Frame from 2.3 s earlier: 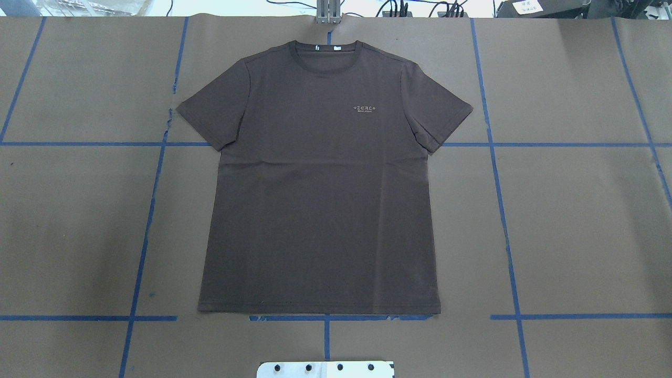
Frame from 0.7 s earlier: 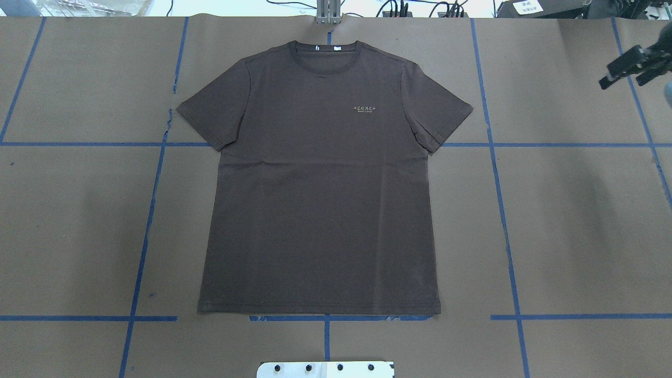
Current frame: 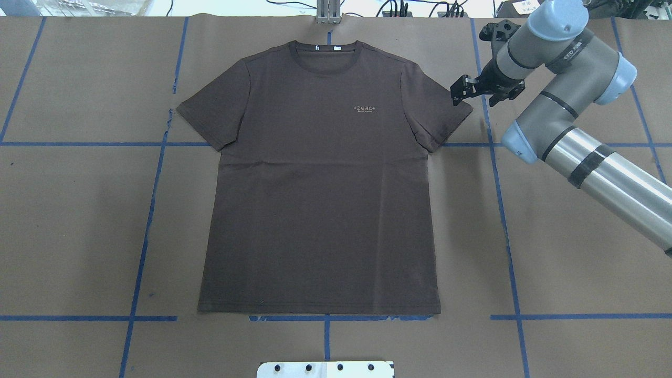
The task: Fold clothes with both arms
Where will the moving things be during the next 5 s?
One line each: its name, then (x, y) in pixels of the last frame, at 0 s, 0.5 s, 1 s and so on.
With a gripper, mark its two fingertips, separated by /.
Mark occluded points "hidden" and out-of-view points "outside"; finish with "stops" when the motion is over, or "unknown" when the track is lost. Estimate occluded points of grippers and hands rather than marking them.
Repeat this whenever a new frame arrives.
robot's left gripper: outside outside outside outside outside outside outside outside outside (59, 45)/(100, 45) (134, 83)/(172, 77)
robot's right gripper: (455, 104)/(488, 104) (444, 107)/(477, 108) (447, 109)/(478, 109) (453, 111)/(471, 111) (450, 103)/(451, 103) (418, 87)/(419, 87) (373, 91)/(373, 91) (364, 93)/(371, 92) (365, 94)/(396, 92) (441, 88)/(479, 90) (489, 85)/(528, 84)

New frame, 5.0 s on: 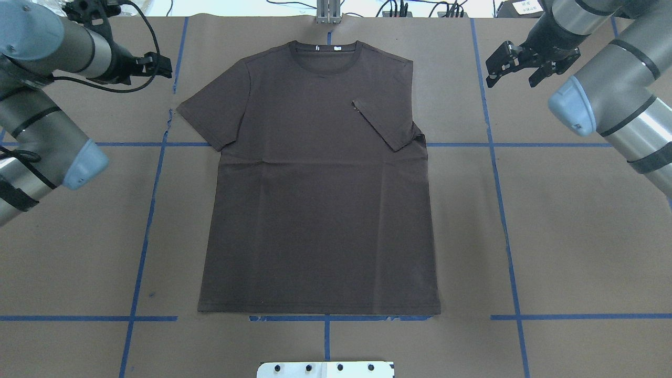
robot's left gripper: (131, 80)/(168, 74) (161, 100)/(196, 94) (168, 109)/(201, 105) (168, 109)/(197, 105) (172, 108)/(194, 106) (176, 108)/(192, 106) (188, 104)/(189, 103) (215, 83)/(215, 83) (258, 88)/(259, 88) (290, 99)/(290, 99) (289, 105)/(302, 100)

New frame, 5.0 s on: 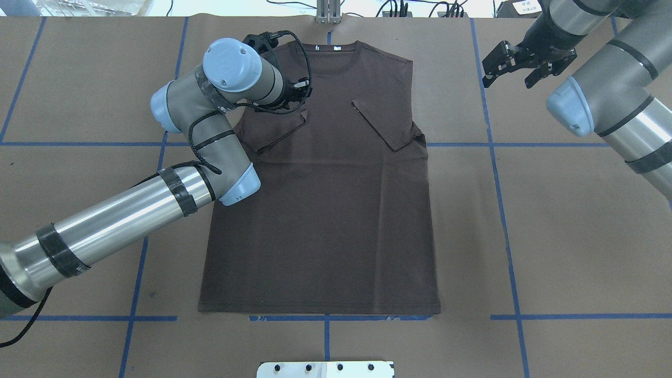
robot's left gripper: (290, 105)/(300, 101) (270, 116)/(304, 108) (216, 139)/(255, 136) (191, 148)/(233, 148) (190, 149)/(231, 149) (190, 150)/(231, 149) (190, 150)/(231, 149) (189, 149)/(231, 149) (189, 150)/(231, 149) (183, 164)/(224, 161) (184, 241)/(224, 228)
robot's right gripper: (485, 85)/(524, 86) (483, 90)/(523, 95) (472, 159)/(514, 168) (444, 248)/(484, 256) (418, 288)/(460, 295) (414, 300)/(456, 306) (416, 303)/(457, 309) (426, 306)/(444, 309) (433, 308)/(434, 308) (430, 303)/(431, 303) (426, 296)/(428, 296)

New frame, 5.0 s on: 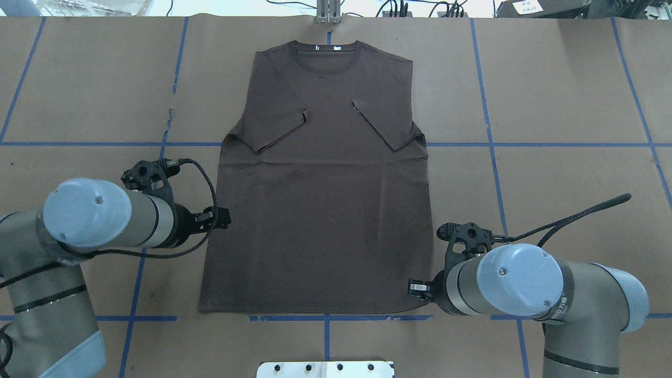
dark brown t-shirt: (323, 184) (323, 184) (323, 184) (323, 184) (323, 184) (323, 185) (325, 204) (333, 239) (334, 247) (333, 201) (328, 185)
robot's left gripper: (184, 236)/(224, 223) (189, 297)/(228, 279) (188, 313)/(224, 295) (188, 313)/(220, 298) (203, 307)/(210, 303) (206, 306)/(207, 306) (208, 323)/(209, 323) (204, 366)/(205, 366) (207, 367)/(208, 367) (206, 268)/(207, 268) (198, 186)/(199, 186)
robot's right gripper: (426, 297)/(428, 297) (425, 293)/(426, 293) (425, 291)/(426, 291) (425, 288)/(427, 288) (425, 288)/(427, 288) (428, 286)/(429, 286) (437, 307)/(439, 307) (471, 354)/(472, 354) (475, 333)/(476, 333) (458, 235)/(460, 235) (445, 173)/(446, 173)

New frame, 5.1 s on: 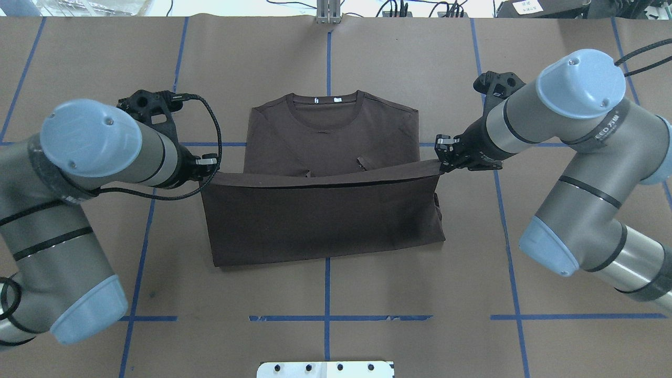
dark brown t-shirt: (327, 182) (325, 175) (326, 171) (325, 166) (324, 163) (324, 163) (324, 163) (324, 163) (324, 163) (324, 163) (332, 169)
robot's left gripper: (198, 175)/(199, 175) (201, 138)/(202, 138) (213, 124)/(214, 124) (212, 112)/(213, 112) (219, 107)/(220, 107) (223, 102)/(225, 101) (204, 94)/(234, 86) (201, 92)/(239, 81) (204, 89)/(242, 78) stops
robot's right gripper: (443, 167)/(444, 167) (435, 137)/(436, 137) (426, 119)/(427, 120) (422, 105)/(423, 106) (419, 101)/(420, 101) (415, 99)/(418, 100) (400, 96)/(430, 109) (410, 148)/(445, 163) (410, 192)/(445, 204) (412, 209)/(434, 215) (424, 216)/(425, 216)

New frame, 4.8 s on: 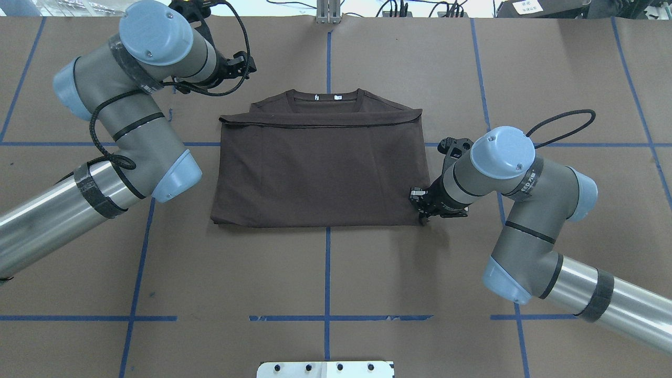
dark brown t-shirt: (324, 163) (346, 181) (389, 234) (392, 251) (393, 253) (393, 253) (393, 253) (389, 250) (369, 237) (352, 219) (338, 197)
robot's left gripper: (207, 87)/(245, 75) (210, 84)/(249, 72) (216, 85)/(254, 71) (235, 118)/(273, 103) (252, 219)/(287, 199) (246, 260)/(281, 240) (254, 266)/(284, 249) (269, 250)/(272, 248) (259, 212)/(260, 212) (248, 133)/(249, 133) (270, 86)/(271, 86)
robot's right gripper: (420, 214)/(425, 216) (443, 239)/(444, 239) (467, 332)/(468, 332) (448, 347)/(478, 351) (435, 271)/(477, 283) (426, 247)/(467, 260) (420, 241)/(461, 255) (419, 239)/(460, 253) (420, 237)/(461, 251) (421, 234)/(461, 248) (416, 227)/(457, 242)

